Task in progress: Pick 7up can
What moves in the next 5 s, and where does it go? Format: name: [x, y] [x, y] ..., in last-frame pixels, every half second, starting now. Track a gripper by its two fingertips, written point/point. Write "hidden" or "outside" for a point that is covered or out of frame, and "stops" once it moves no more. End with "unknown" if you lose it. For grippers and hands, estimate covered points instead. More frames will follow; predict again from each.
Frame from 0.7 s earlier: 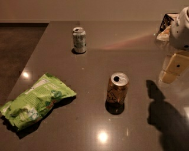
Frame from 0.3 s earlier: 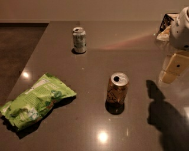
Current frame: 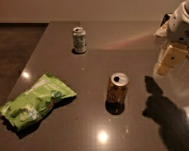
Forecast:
silver-green 7up can: [79, 40] [79, 40] [79, 40] [79, 40] [79, 40] [79, 40] [79, 40] [79, 40] [79, 40] [80, 39] [83, 35]
robot gripper: [156, 76]/[156, 34] [143, 61]/[150, 25] [130, 50]/[141, 21] [117, 43]/[130, 19] [101, 43]/[116, 21] [86, 45]/[101, 24] [78, 46]/[94, 27] [74, 46]/[89, 28] [72, 43]/[83, 31] [73, 39]/[80, 31] [76, 35]/[83, 27]

